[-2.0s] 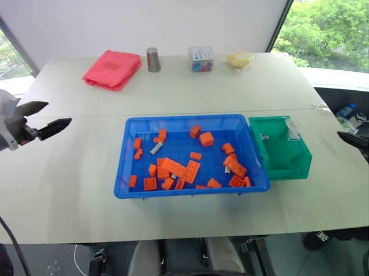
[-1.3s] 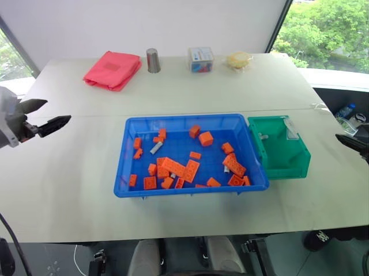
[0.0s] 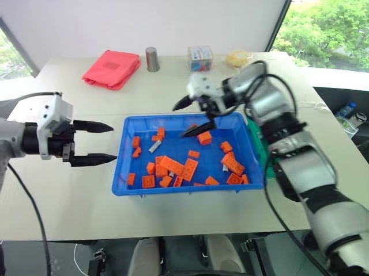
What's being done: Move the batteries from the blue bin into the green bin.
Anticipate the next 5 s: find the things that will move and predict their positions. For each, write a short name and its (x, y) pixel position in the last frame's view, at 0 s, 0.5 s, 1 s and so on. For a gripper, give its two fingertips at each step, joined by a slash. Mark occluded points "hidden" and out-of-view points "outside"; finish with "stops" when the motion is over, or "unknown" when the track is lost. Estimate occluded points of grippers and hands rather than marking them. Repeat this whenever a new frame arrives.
grey battery: (156, 147) (156, 147) (156, 147) (159, 148) (200, 133) (258, 131) (266, 158) hidden hidden hidden hidden
grey battery: (175, 171) (175, 171) (174, 168) (174, 168) (174, 168) (174, 168) (174, 168) (177, 168) (176, 170) (177, 154) (239, 121)
long orange brick: (173, 167) (173, 167) (173, 167) (173, 167) (173, 167) (173, 167) (173, 167) (176, 167) (179, 168) (185, 163) (183, 162)
upturned long orange brick: (191, 171) (191, 171) (191, 171) (191, 171) (191, 171) (191, 171) (191, 171) (194, 171) (195, 171) (198, 171) (199, 171)
left gripper: (114, 129)/(118, 157) (116, 137)/(121, 165) (112, 133)/(118, 162) (115, 131)/(121, 158) (120, 127)/(127, 154) (125, 124)/(134, 150) (133, 126)/(139, 152) (139, 128)/(144, 156) (141, 129)/(146, 158) (141, 128)/(145, 156) (142, 127)/(146, 155)
right gripper: (172, 110)/(179, 137) (156, 133)/(159, 155) (155, 142)/(158, 155) (158, 145)/(159, 151) (198, 132)/(198, 137) (257, 111)/(252, 120) (266, 94)/(251, 109) (190, 146)/(180, 165) (180, 158)/(172, 176) (178, 149)/(173, 162) (242, 116)/(232, 127)

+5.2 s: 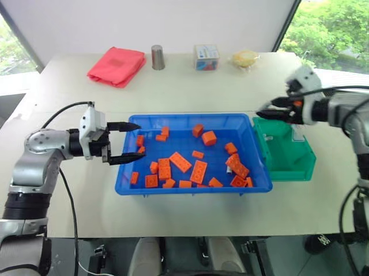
grey battery: (264, 108) (272, 137) (275, 143) (278, 143) (277, 143) hidden hidden hidden hidden (277, 143) hidden
grey battery: (227, 166) (227, 166) (227, 166) (229, 166) (228, 165) (225, 165) (224, 166) (224, 165) (223, 165) (223, 165) (220, 147)
long orange brick: (235, 166) (235, 166) (235, 166) (238, 165) (239, 168) (200, 156) (164, 145) (158, 144) stops
square orange brick: (236, 181) (236, 181) (236, 181) (239, 181) (227, 177) (217, 174) (217, 174) (217, 174) (217, 175) (217, 175) (218, 180)
left gripper: (142, 127)/(146, 155) (144, 123)/(149, 151) (145, 121)/(150, 149) (148, 122)/(153, 150) (149, 121)/(154, 149) (151, 121)/(155, 149) (151, 121)/(155, 148) (152, 121)/(156, 148) (154, 121)/(158, 148) stops
right gripper: (268, 102)/(255, 113) (286, 120)/(268, 134) (248, 132)/(240, 154) (240, 151)/(229, 169) (235, 157)/(225, 169) (194, 145)/(187, 154) (192, 138)/(182, 152) (211, 145)/(199, 159) (216, 153)/(207, 163) (221, 162)/(214, 167) (222, 146)/(218, 151)

